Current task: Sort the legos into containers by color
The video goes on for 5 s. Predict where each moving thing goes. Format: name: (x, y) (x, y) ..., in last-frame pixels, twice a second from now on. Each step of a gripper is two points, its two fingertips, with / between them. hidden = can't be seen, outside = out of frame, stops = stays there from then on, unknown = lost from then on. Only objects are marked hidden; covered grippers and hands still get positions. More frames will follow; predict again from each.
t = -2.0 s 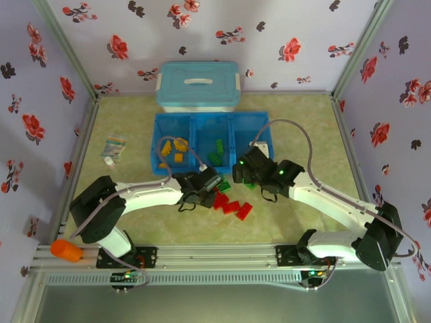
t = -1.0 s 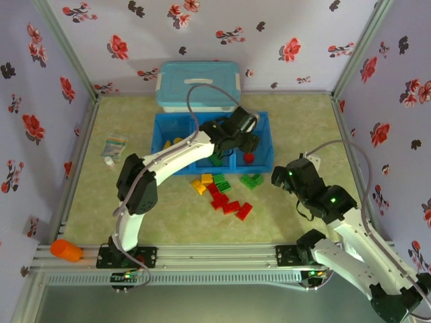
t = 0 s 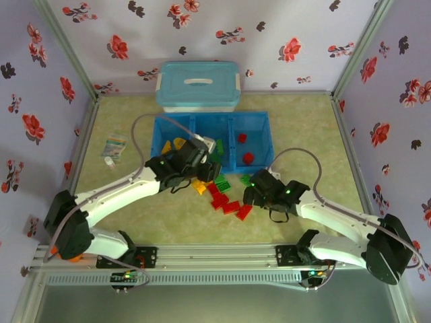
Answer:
long red brick: (244, 211) (244, 211) (246, 211) hidden hidden (252, 150) (254, 147) stops
long red brick: (220, 201) (220, 201) (220, 201) (220, 201) (220, 201) (220, 201) (220, 201) (220, 201) (221, 201) (232, 178) (244, 150)
robot's left gripper: (202, 161)/(217, 167) (189, 172)/(202, 176) (187, 173)/(200, 176) (186, 177)/(198, 181) (188, 200)/(201, 205) (192, 201)/(205, 207) (205, 202)/(216, 208) (210, 202)/(220, 208) (214, 203)/(222, 208) (222, 190)/(228, 194) (244, 147)/(251, 150)
robot's right gripper: (250, 197)/(271, 201) (238, 210)/(258, 211) (243, 211)/(257, 213) (247, 192)/(254, 193) (254, 149)/(261, 151) (247, 139)/(268, 142) (256, 160)/(277, 164) (256, 165)/(277, 170) (257, 169)/(277, 175) (261, 172)/(280, 179) (270, 178)/(290, 186)

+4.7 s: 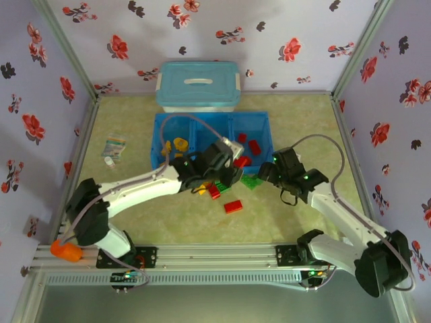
long red brick: (239, 164) (247, 141) (246, 141) stops
long red brick: (233, 207) (233, 207) (233, 207) (233, 207) (233, 207) (233, 207) hidden hidden (256, 155) stops
robot's left gripper: (233, 168)/(239, 171) (240, 139)/(255, 145) (227, 139)/(244, 147) (193, 157)/(211, 163) (181, 171)/(198, 175) (180, 173)/(196, 176) (178, 174)/(194, 177) (174, 185)/(190, 187) (175, 187)/(192, 189) (181, 192)/(197, 195) (189, 185)/(205, 187)
robot's right gripper: (265, 171)/(285, 179) (270, 180)/(289, 188) (253, 187)/(275, 191) (232, 205)/(255, 201) (221, 210)/(243, 203) (228, 210)/(240, 206) (234, 181)/(247, 179) (254, 150)/(268, 151) (248, 141)/(272, 143) (252, 153)/(276, 156) (254, 160)/(278, 164)

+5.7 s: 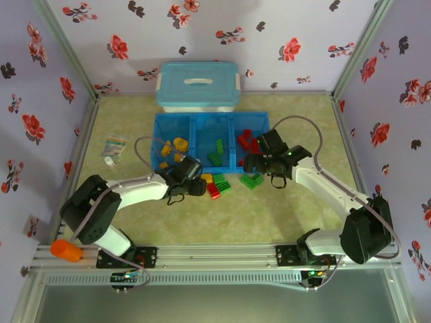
robot's left gripper: (190, 184)/(202, 186) (175, 189)/(192, 191) (182, 191)/(198, 192) (187, 193)/(197, 193) (182, 180)/(189, 180) (166, 160)/(173, 159) (164, 148)/(180, 147) (158, 153)/(175, 151) (152, 170)/(167, 167) (149, 174)/(164, 172) (147, 175)/(162, 173)
robot's right gripper: (250, 166)/(273, 169) (246, 166)/(269, 169) (246, 166)/(269, 169) (247, 169)/(271, 172) (248, 171)/(272, 175) (246, 178)/(269, 180) (242, 181)/(266, 183) (227, 187)/(248, 185) (214, 198)/(232, 194) (211, 200)/(226, 197) (208, 197)/(215, 196)

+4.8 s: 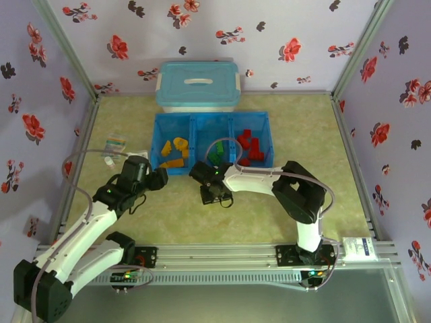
yellow square brick: hidden hidden hidden (205, 180) (205, 180) (205, 180) hidden hidden hidden (177, 150) (177, 150)
robot's left gripper: (148, 175)/(163, 172) (147, 176)/(162, 173) (153, 176)/(168, 174) (160, 183)/(175, 182) (170, 188)/(185, 188) (186, 184)/(203, 185) (196, 179)/(212, 180) (200, 181)/(209, 182) (178, 158)/(188, 157) (157, 150)/(176, 147) (153, 155)/(172, 152)
robot's right gripper: (208, 199)/(219, 196) (207, 196)/(213, 195) (227, 160)/(234, 159) (257, 154)/(264, 154) (246, 148)/(268, 150) (249, 158)/(271, 161) (255, 166)/(277, 169) (256, 166)/(279, 170) (256, 175)/(278, 179) (253, 180)/(275, 184) (245, 182)/(267, 184)

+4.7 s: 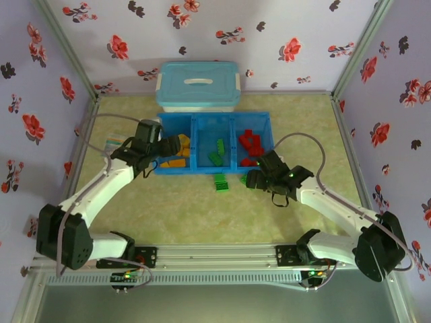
green rectangular brick: (222, 187) (222, 187) hidden hidden hidden hidden (220, 151) (222, 155) (222, 155) (222, 155) hidden
robot's left gripper: (155, 145)/(175, 141) (152, 170)/(171, 167) (153, 187)/(171, 183) (155, 191)/(172, 188) (160, 195)/(177, 193) (161, 203)/(177, 201) (161, 204)/(177, 202) (174, 200)/(192, 200) (199, 187)/(218, 189) (213, 179)/(230, 181) (216, 178)/(224, 179)
robot's right gripper: (252, 180)/(274, 184) (233, 188)/(255, 187) (215, 195)/(237, 191) (214, 191)/(226, 189) (217, 189)/(226, 187) (214, 152)/(224, 151) (205, 138)/(230, 134) (229, 157)/(256, 155) (251, 175)/(277, 177) (255, 173)/(280, 177) (256, 172)/(282, 176)

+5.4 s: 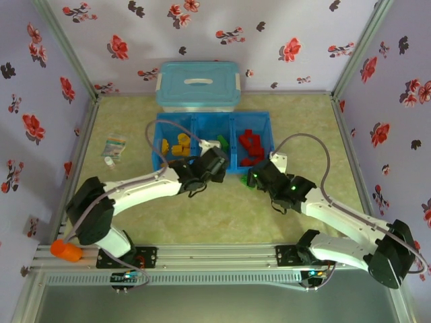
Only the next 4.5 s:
robot's left gripper: (211, 165)/(220, 166) (205, 150)/(214, 150) (202, 140)/(223, 143) (182, 159)/(201, 161) (161, 167)/(180, 167) (157, 170)/(176, 169) (156, 171)/(175, 170) (156, 173)/(174, 172) (156, 173)/(174, 172) (157, 187)/(174, 186)
robot's right gripper: (256, 173)/(281, 177) (254, 173)/(279, 177) (249, 180)/(274, 182) (234, 190)/(258, 185) (229, 190)/(251, 181) (213, 199)/(232, 188) (215, 193)/(237, 183) (221, 195)/(235, 189) (223, 189)/(229, 186) (211, 149)/(218, 147)

